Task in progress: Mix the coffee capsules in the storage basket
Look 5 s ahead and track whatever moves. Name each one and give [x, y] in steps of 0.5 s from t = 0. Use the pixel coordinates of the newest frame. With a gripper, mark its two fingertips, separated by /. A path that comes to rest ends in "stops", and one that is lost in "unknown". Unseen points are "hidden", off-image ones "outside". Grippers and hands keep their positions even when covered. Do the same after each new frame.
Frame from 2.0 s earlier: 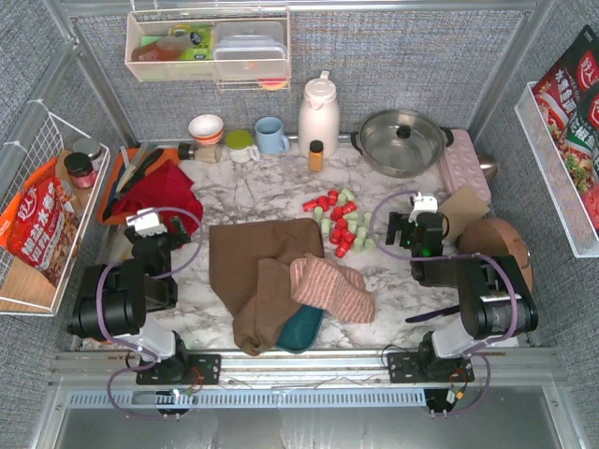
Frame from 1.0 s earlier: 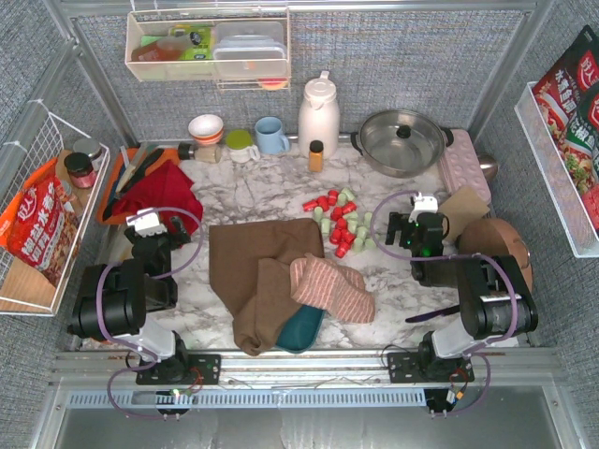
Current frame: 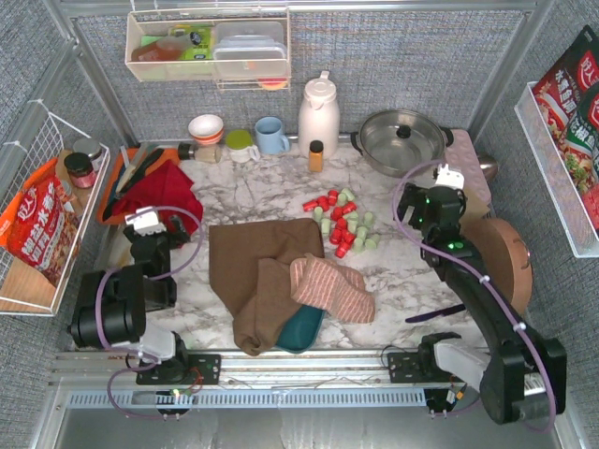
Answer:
pink striped cloth: [331, 288] [331, 288] [331, 288] [331, 288] [331, 288] [331, 289] [330, 288] [325, 283] [343, 228] [424, 191] [463, 189]
robot's left gripper: [150, 224]/[180, 216] [115, 185]/[142, 163] [150, 208]/[177, 192] [164, 216]/[193, 205] [164, 217]/[193, 205] [164, 217]/[192, 205] [163, 217]/[192, 205] [163, 217]/[191, 205] [162, 218]/[191, 205] [163, 218]/[191, 206] [167, 219]/[195, 207]
robot's right gripper: [404, 203]/[437, 210] [405, 202]/[439, 209] [356, 222]/[383, 214] [307, 279]/[320, 261] [298, 301]/[309, 280] [302, 301]/[313, 281] [307, 289]/[307, 289] [310, 263]/[310, 263] [336, 216]/[336, 216] [440, 162]/[440, 162] [470, 155]/[475, 160]

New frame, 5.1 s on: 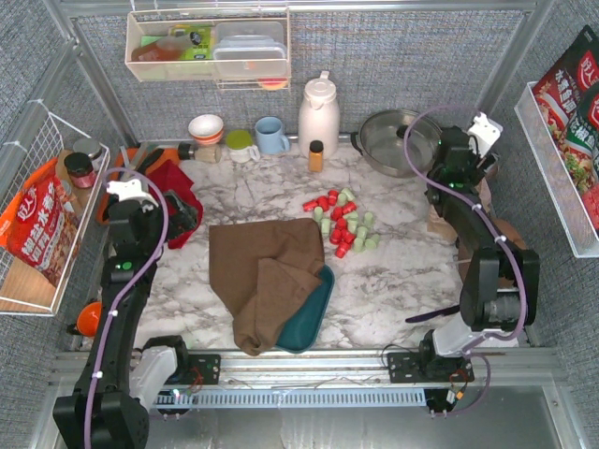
pink striped cloth: [459, 192] [448, 183] stops
brown cloth: [263, 275] [263, 275] [263, 275] [263, 275] [263, 276] [261, 271] [240, 252] [218, 223] [193, 190] [150, 162] [156, 176]
robot's left gripper: [168, 219]/[196, 208] [181, 223]/[210, 214] [232, 258]/[261, 258] [252, 281]/[270, 283] [256, 291]/[261, 291] [257, 276]/[257, 276] [236, 227]/[236, 227] [211, 184]/[211, 184] [167, 156]/[167, 156] [137, 118]/[137, 118] [140, 131]/[140, 131]
robot's right gripper: [458, 149]/[482, 165] [421, 148]/[456, 161] [370, 217]/[404, 215] [361, 222]/[394, 218] stops

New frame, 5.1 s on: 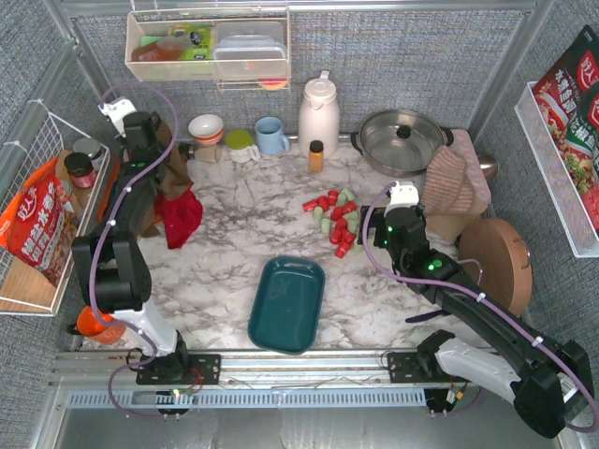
brown cloth: [157, 180] [157, 192] stops
teal storage basket: [286, 305] [286, 305] [286, 305] [286, 305] [286, 305] [286, 304] [275, 279] [258, 236] [253, 222] [242, 223] [241, 224]
robot's left gripper: [144, 140]/[144, 140] [159, 171]/[159, 171] [139, 172]/[166, 156] [175, 186]/[202, 176] [234, 249]/[254, 251] [258, 275]/[272, 278] [267, 269]/[267, 269] [231, 223]/[231, 223] [225, 204]/[225, 204] [220, 208]/[222, 207] [195, 191]/[224, 185]

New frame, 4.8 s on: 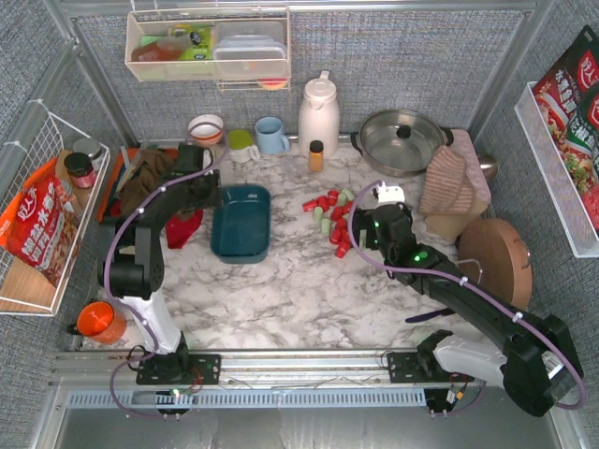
green coffee capsule: [353, 225] [353, 225] hidden hidden hidden hidden [316, 234] [308, 234] [299, 238] [301, 235] [301, 228]
robot's left gripper: [208, 206]/[225, 203] [189, 182]/[220, 177] [190, 187]/[219, 180] [190, 187]/[218, 177] [196, 185]/[223, 177] [204, 185]/[231, 179] [257, 209]/[279, 226] [293, 229]/[305, 262] [300, 223]/[310, 254] [305, 226]/[314, 252] [306, 227]/[312, 242]
robot's right gripper: [354, 228]/[387, 225] [354, 232]/[379, 231] [350, 238]/[369, 235] [349, 238]/[364, 235] [348, 239]/[359, 237] [353, 241]/[359, 241] [336, 221]/[344, 219] [304, 228]/[309, 224] [298, 233]/[302, 228] stops

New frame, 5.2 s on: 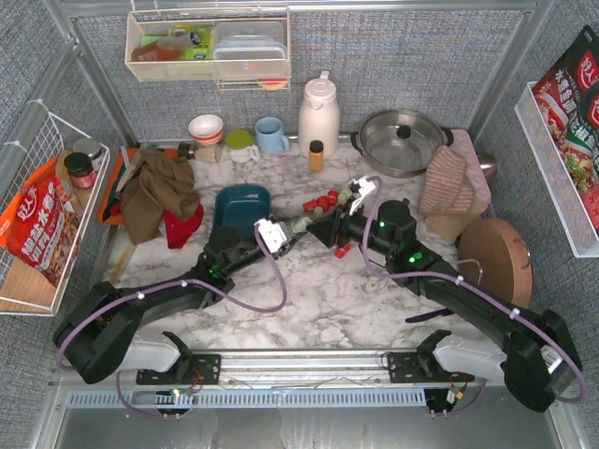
green coffee capsule: [301, 224] hidden hidden hidden [253, 218] [253, 218] [253, 218] [253, 218] [253, 218] hidden hidden
green coffee capsule: hidden hidden hidden [368, 220] hidden [325, 224] [311, 228] [300, 233] [298, 234] hidden hidden
robot's left gripper: [300, 219]/[308, 232] [255, 191]/[267, 195] [243, 205]/[258, 207] [239, 195]/[264, 200] [241, 188]/[268, 197] [280, 210]/[298, 236] [307, 235]/[314, 268] [299, 227]/[311, 257] [302, 230]/[309, 248] [284, 210]/[295, 223] [250, 201]/[265, 205]
robot's right gripper: [307, 225]/[314, 220] [371, 222]/[386, 225] [374, 238]/[387, 244] [368, 232]/[381, 238] [362, 237]/[370, 241] [346, 228]/[353, 230] [304, 230]/[309, 227] [296, 235]/[301, 232] [294, 237]/[298, 234] [312, 223]/[324, 220] [336, 234]/[350, 236]

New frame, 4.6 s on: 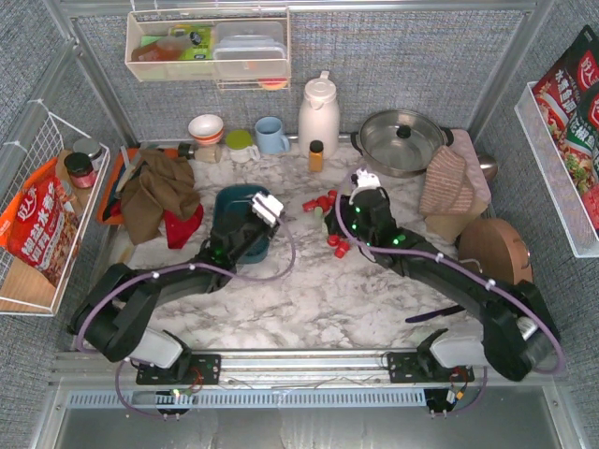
red coffee capsule: [342, 250] [342, 250] [342, 250] hidden hidden [305, 231] [299, 231] [296, 234] [282, 217] [260, 218] [237, 226]
robot's left gripper: [272, 201]/[285, 212] [245, 205]/[262, 209] [234, 198]/[263, 203] [248, 192]/[275, 203] [293, 226]/[305, 257] [299, 227]/[310, 260] [292, 221]/[306, 253] [298, 228]/[307, 253] [287, 215]/[297, 231] [246, 197]/[261, 203] [230, 197]/[259, 203]
robot's right gripper: [326, 218]/[340, 217] [335, 238]/[349, 241] [336, 247]/[347, 250] [335, 247]/[343, 249] [319, 237]/[327, 236] [295, 239]/[300, 236] [296, 236]/[301, 233] [292, 240]/[297, 237] [297, 235]/[310, 229] [324, 235]/[343, 232] [323, 239]/[341, 236]

